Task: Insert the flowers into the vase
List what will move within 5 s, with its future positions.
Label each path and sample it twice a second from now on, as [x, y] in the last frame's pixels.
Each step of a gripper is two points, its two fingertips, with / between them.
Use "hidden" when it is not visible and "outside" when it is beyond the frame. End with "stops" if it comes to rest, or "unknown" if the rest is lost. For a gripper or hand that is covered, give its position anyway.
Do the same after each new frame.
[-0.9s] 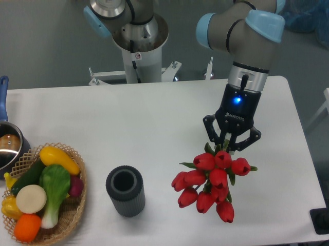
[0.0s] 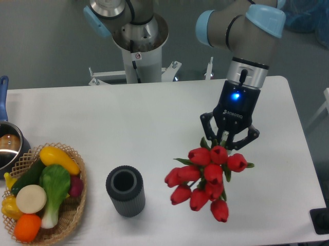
red tulip bouquet: [207, 176] [169, 158] [134, 142] [113, 132] [111, 129] [116, 130] [118, 135] [119, 142] [121, 151] [124, 158] [126, 162]
gripper: [222, 162]/[217, 160] [188, 163]/[183, 160] [149, 160]/[144, 155] [122, 160]/[119, 155] [117, 160]/[114, 156] [118, 160]/[115, 155] [119, 161]/[116, 156] [119, 167]/[116, 162] [122, 175]/[120, 170] [125, 181]/[122, 177] [127, 182]/[124, 178]

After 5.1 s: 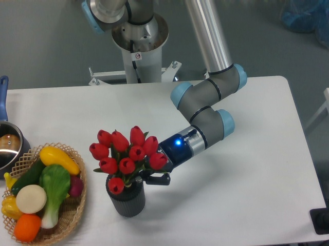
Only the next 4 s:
red tulip bouquet: [126, 162] [128, 164] [141, 162] [134, 163] [106, 177] stops
gripper: [127, 182]/[124, 178] [128, 184]/[123, 177] [131, 186]/[121, 172] [132, 186]/[119, 167] [136, 187]/[118, 161] [146, 184]/[126, 157] [196, 176]/[170, 154] [265, 155]/[233, 142] [317, 108]/[284, 103]

